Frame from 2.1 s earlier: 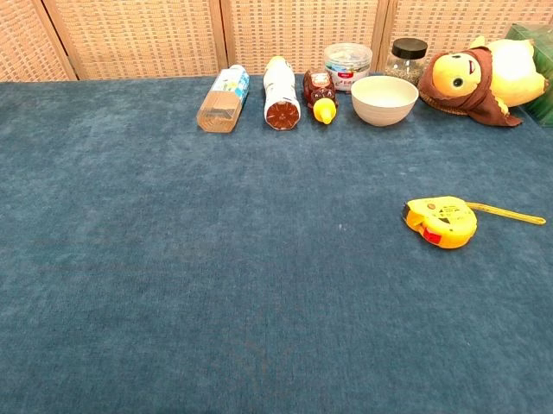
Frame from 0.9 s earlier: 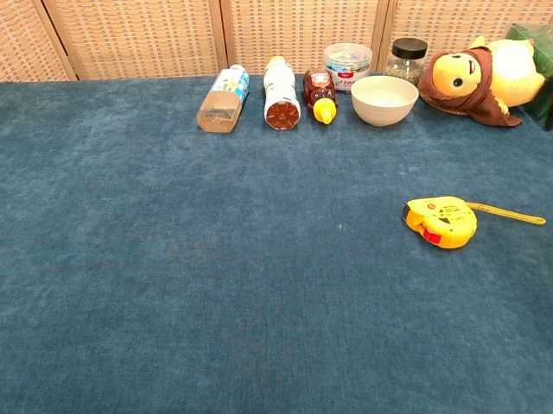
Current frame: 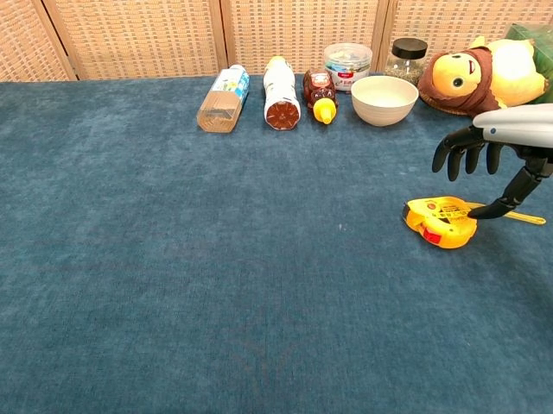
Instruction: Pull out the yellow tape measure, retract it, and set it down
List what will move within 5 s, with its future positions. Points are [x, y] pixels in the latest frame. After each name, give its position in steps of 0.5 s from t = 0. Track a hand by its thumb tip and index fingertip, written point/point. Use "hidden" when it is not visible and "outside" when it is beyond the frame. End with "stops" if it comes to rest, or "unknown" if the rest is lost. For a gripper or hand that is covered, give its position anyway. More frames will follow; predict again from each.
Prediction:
yellow tape measure: [442, 221] [442, 221] [442, 221] [442, 221] [440, 221] [440, 216] [438, 198] [429, 177] [424, 169] [424, 166] [423, 160]
left robot hand: outside outside outside outside outside outside outside [127, 127]/[124, 113] [262, 122]/[254, 105] [337, 114]/[320, 100] [338, 125]/[330, 115]
right robot hand: [470, 215]/[435, 169] [467, 231]/[431, 181] [461, 239]/[426, 189] [459, 242]/[429, 195] [453, 245]/[429, 197] [449, 240]/[430, 191] [448, 224]/[427, 172] [442, 206]/[418, 149] [438, 199]/[412, 140] [438, 197]/[412, 136] [438, 190]/[412, 130]

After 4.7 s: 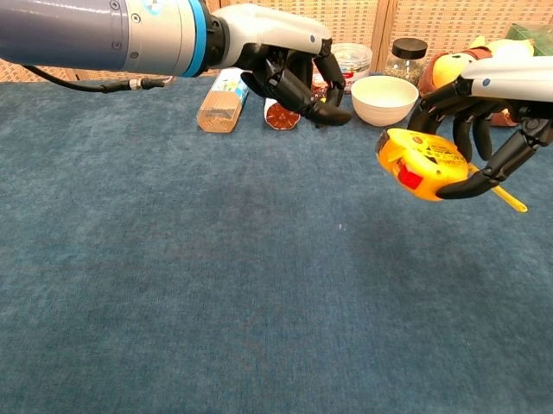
yellow tape measure: [424, 163] [423, 159] [416, 154] [412, 154] [410, 153] [411, 152] [411, 151] [412, 151] [415, 149] stops
left robot hand: [349, 117]/[331, 107] [331, 130]/[330, 120] [346, 135]/[344, 120] [353, 134]/[353, 119] [364, 132]/[364, 119] [367, 129]/[366, 118] [363, 132]/[364, 120] [362, 136]/[364, 122] [371, 137]/[371, 122] [369, 136]/[368, 121] [366, 135]/[360, 119]
right robot hand: [438, 193]/[413, 133] [437, 188]/[411, 128] [431, 185]/[406, 122] [427, 185]/[401, 121] [424, 185]/[398, 119] [424, 184]/[399, 118] [425, 183]/[400, 118] [425, 182]/[400, 117] [426, 181]/[400, 115] stops

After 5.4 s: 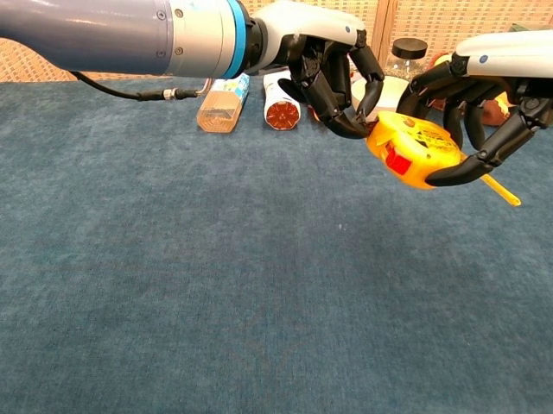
yellow tape measure: [416, 149] [422, 149] [438, 150] [467, 157] [494, 164] [516, 168] [521, 168] [513, 168] [484, 164] [454, 162] [452, 160]
left robot hand: [365, 135]/[359, 119] [362, 133]/[354, 119] [333, 131]/[327, 117] [276, 128]/[270, 114] [199, 126]/[192, 112] [117, 128]/[109, 114] [90, 129]/[82, 115] [126, 133]/[118, 119] [201, 140]/[188, 125] [275, 146]/[261, 132] [295, 125]/[283, 114]
right robot hand: [428, 180]/[402, 116] [434, 180]/[408, 116] [451, 180]/[423, 118] [481, 186]/[452, 125] [509, 193]/[479, 132] [532, 197]/[501, 136] [539, 197]/[506, 135] [529, 197]/[497, 136] [499, 193]/[469, 132] [465, 191]/[439, 131] [463, 187]/[438, 129]

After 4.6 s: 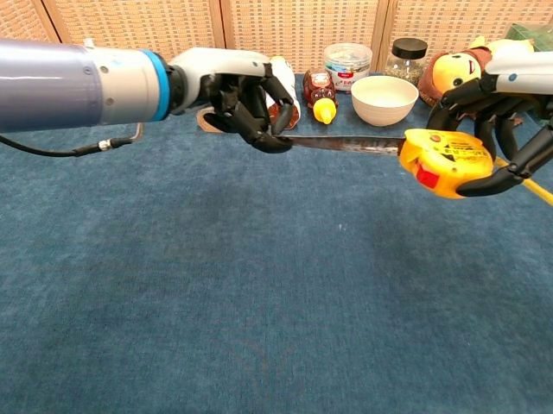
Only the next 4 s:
yellow tape measure: [448, 162] [453, 159] [470, 172] [483, 201] [480, 220] stops
left robot hand: [289, 147]/[276, 133] [296, 119]/[284, 110] [235, 92]/[227, 83] [137, 77]/[132, 76] [65, 77]/[61, 83] outside outside outside outside
right robot hand: [459, 191]/[433, 131] [465, 186]/[439, 129] [481, 199]/[457, 144] [494, 225]/[470, 175] [502, 234]/[461, 169] [524, 184]/[508, 142] outside outside outside

